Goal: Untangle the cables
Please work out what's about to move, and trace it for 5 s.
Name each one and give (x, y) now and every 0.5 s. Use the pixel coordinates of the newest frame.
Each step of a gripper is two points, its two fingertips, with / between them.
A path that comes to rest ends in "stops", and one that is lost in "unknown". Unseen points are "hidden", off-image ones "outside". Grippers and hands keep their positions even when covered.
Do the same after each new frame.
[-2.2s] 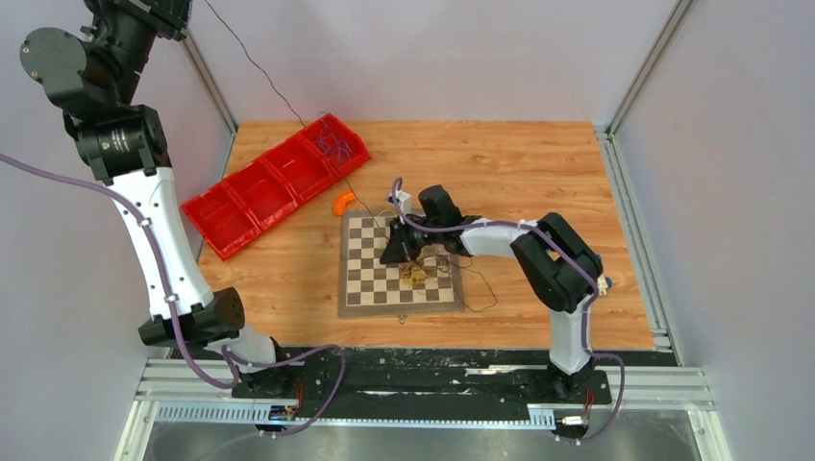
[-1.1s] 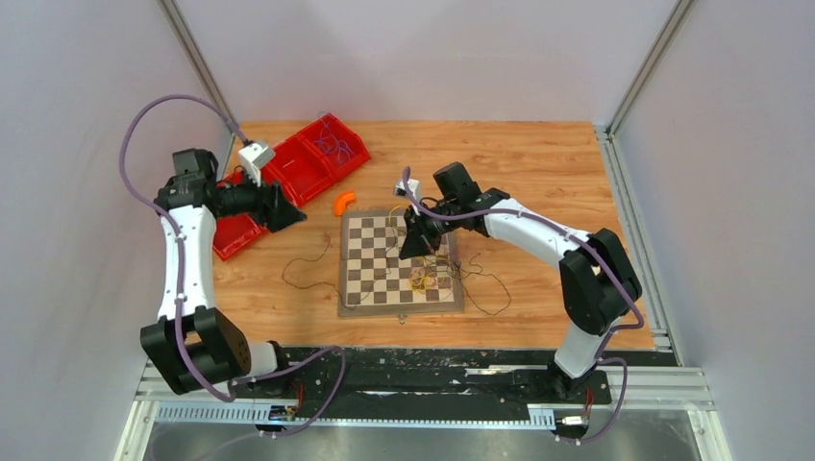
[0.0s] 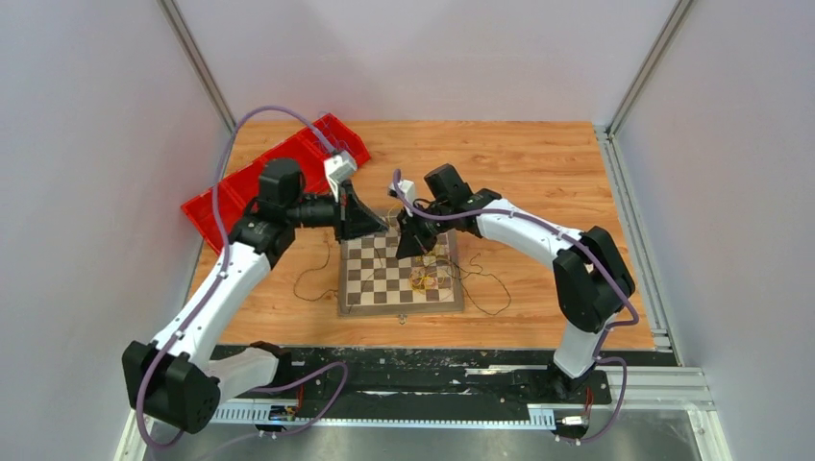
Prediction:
thin dark cable: (341, 264) (346, 193) (323, 130) (282, 93) (260, 93) (268, 101) (269, 98) (264, 87) (263, 79) (273, 87) (283, 130)
yellow cable: (415, 239) (435, 250) (447, 251) stops
robot's left gripper: (388, 226)/(388, 226) (328, 120)/(328, 120) (259, 30)/(259, 30) outside (200, 14)/(200, 14) (218, 19)/(218, 19) (216, 1)/(216, 1) outside outside outside (231, 41)/(231, 41)
robot's right gripper: (398, 256)/(399, 255) (420, 261)/(422, 259) (433, 260)/(437, 257) (434, 260)/(437, 257) (434, 261)/(436, 259) (432, 262)/(434, 260) stops

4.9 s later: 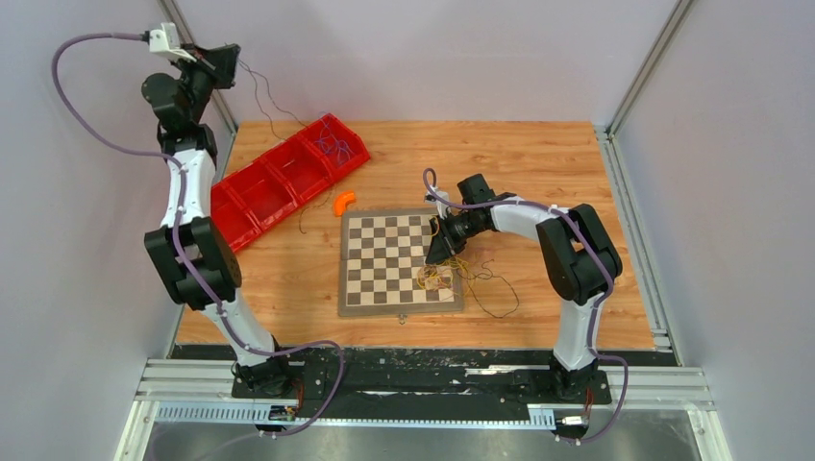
thin dark cable: (285, 134) (270, 103) (262, 90) (273, 111) (275, 96) (282, 137) (280, 150) (290, 153) (288, 155) stops
yellow cable: (447, 251) (447, 251) (447, 251) (447, 251) (447, 251) (447, 251) (447, 251) (447, 251) (451, 252) (449, 239) (447, 233)
robot's left gripper: (235, 45)/(235, 45) outside outside (219, 15)/(219, 15) (226, 10)/(226, 10) (246, 77)/(246, 77) (248, 104)/(248, 104) (249, 92)/(249, 92) (253, 116)/(253, 116) (238, 109)/(238, 109) (238, 78)/(238, 78)
robot's right gripper: (426, 263)/(428, 262) (426, 263)/(428, 262) (425, 263)/(427, 262) (425, 264)/(426, 262) (425, 264)/(426, 263) (425, 264)/(427, 263) (426, 265)/(427, 264) (425, 266)/(427, 264) (426, 269)/(439, 256) (423, 215)/(436, 194) (414, 220)/(428, 206)

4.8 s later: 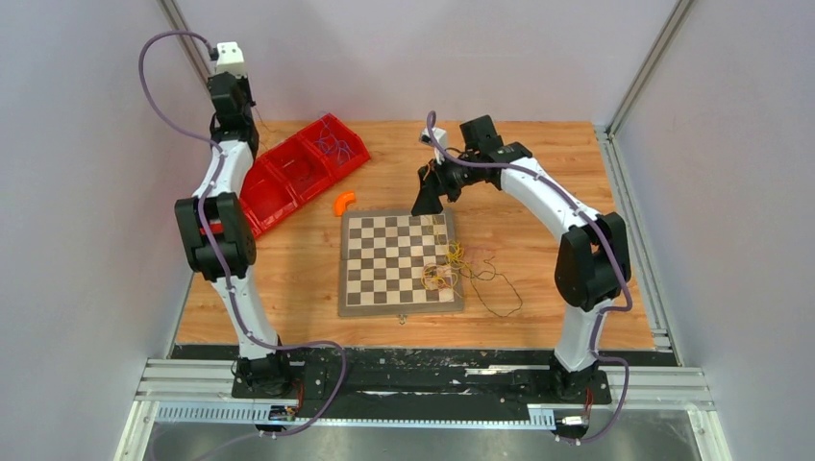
robot's left gripper: (231, 82)/(231, 82) (274, 121)/(274, 121) (292, 131)/(292, 131) (289, 152)/(297, 155) (270, 121)/(296, 132) (340, 149)/(351, 173) (345, 164)/(349, 192) (351, 162)/(352, 179) (341, 166)/(341, 166) (283, 134)/(283, 134) (292, 156)/(292, 156)
robot's right gripper: (413, 212)/(427, 197) (414, 221)/(427, 210) (420, 239)/(434, 225) (417, 233)/(430, 219) (418, 233)/(431, 220) (422, 226)/(435, 215) (427, 222)/(442, 211) stops

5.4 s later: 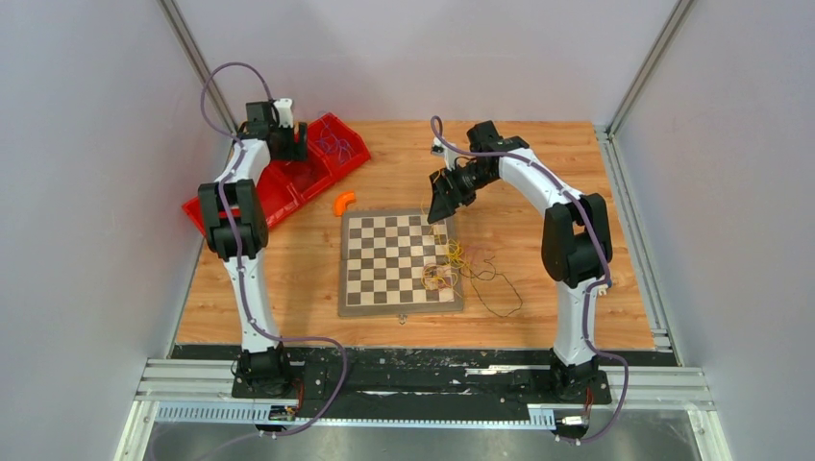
robot's left gripper: (282, 154)/(307, 155) (267, 130)/(297, 134) (291, 143)/(310, 147) (319, 147)/(326, 160) (319, 165)/(319, 165) (291, 162)/(291, 162) (301, 173)/(301, 173) (297, 182)/(297, 182) (290, 159)/(299, 162) (278, 146)/(302, 154) (284, 163)/(298, 167)

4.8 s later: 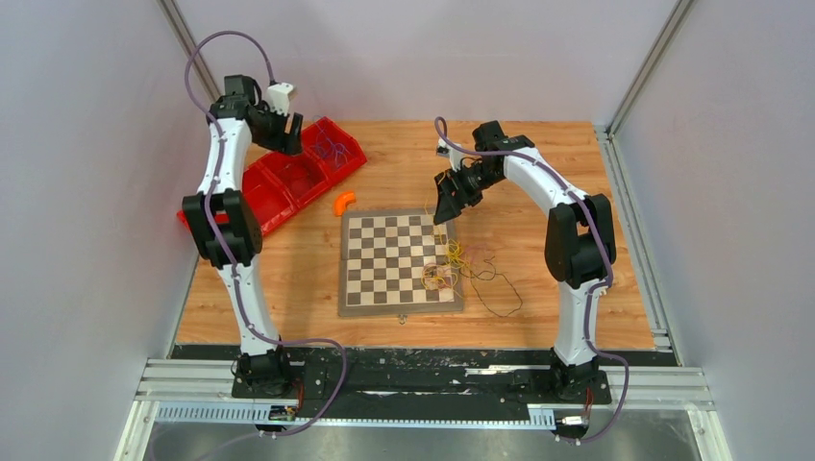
robot's left gripper: (280, 145)/(301, 152) (287, 172)/(296, 174) (295, 169)/(295, 169) (277, 164)/(290, 164) (278, 138)/(297, 150) (310, 148)/(318, 165) (316, 160)/(317, 161) (298, 169)/(298, 169) (281, 157)/(298, 163) (275, 114)/(301, 126) (408, 199)/(418, 213)
robot's right gripper: (436, 222)/(451, 211) (438, 221)/(453, 211) (438, 221)/(453, 211) (438, 221)/(453, 211) (439, 224)/(454, 213) (440, 226)/(455, 216) (441, 228)/(456, 219) (443, 227)/(459, 218) (444, 228)/(460, 218) (451, 220)/(467, 208) (467, 220)/(479, 210)

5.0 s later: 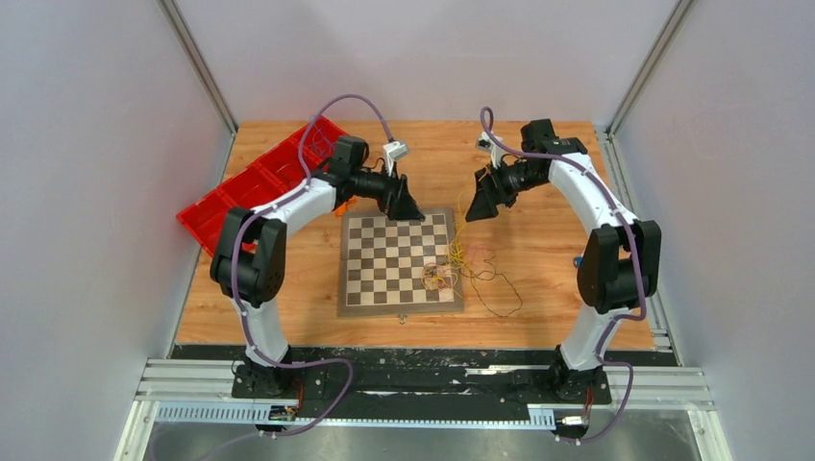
yellow cable: (458, 234) (458, 234) (457, 234) (437, 201) (430, 162) (406, 106) (349, 41) (297, 125) (262, 166) (259, 191) (263, 201)
robot's left gripper: (413, 202)/(423, 215) (449, 180)/(451, 199) (460, 192)/(461, 200) (436, 164)/(436, 164) (423, 118)/(423, 118) (392, 64)/(392, 64) (339, 3)/(339, 3) (280, 110)/(280, 110) (238, 135)/(238, 135) (237, 177)/(237, 177) (233, 179)/(257, 187)
robot's right gripper: (466, 219)/(478, 208) (462, 217)/(469, 203) (456, 222)/(462, 207) (475, 228)/(486, 213) (439, 210)/(453, 194) (427, 232)/(431, 229) (437, 238)/(446, 230) (440, 220)/(454, 203) (444, 223)/(459, 205) (449, 227)/(464, 209) (453, 231)/(468, 214)

